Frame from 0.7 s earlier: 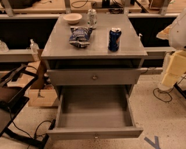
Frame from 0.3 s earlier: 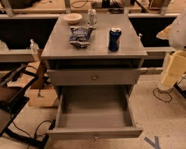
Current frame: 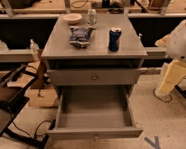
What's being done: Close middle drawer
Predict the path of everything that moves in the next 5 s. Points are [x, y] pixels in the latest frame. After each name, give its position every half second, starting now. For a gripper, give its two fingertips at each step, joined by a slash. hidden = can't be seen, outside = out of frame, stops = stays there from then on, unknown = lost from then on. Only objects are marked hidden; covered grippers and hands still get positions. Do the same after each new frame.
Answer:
gray wooden drawer with knob: [95, 112] [95, 112] [95, 112] [95, 112] [95, 112] [95, 112] [95, 112] [95, 112] [95, 110] [95, 107] [95, 104]
robot gripper: [155, 44]/[159, 94] [152, 68]/[156, 115] [151, 90]/[152, 134] [150, 96]/[150, 138] [147, 109]/[146, 142] [144, 125]/[143, 146] [139, 136]/[138, 145] [133, 140]/[135, 143] [130, 136]/[132, 140] [128, 131]/[130, 134] [126, 127]/[127, 131]

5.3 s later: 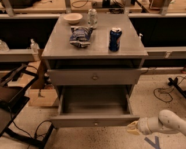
gray wooden drawer with knob: [95, 104] [94, 102] [94, 102] [95, 101] [95, 101] [95, 100] [94, 99] [94, 97] [94, 93] [94, 93] [94, 91]
robot gripper: [127, 127]/[128, 131] [121, 122]/[122, 126] [121, 124]/[121, 128] [118, 123]/[119, 126] [116, 121]/[117, 124] [114, 120]/[115, 122] [113, 117]/[115, 120] [112, 114]/[114, 117] [112, 109]/[114, 111] [110, 109]/[112, 112] [110, 107]/[111, 110]

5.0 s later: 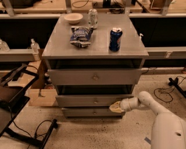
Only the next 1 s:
robot gripper: [110, 107]/[111, 110] [110, 105]/[112, 108] [110, 103]/[112, 106]

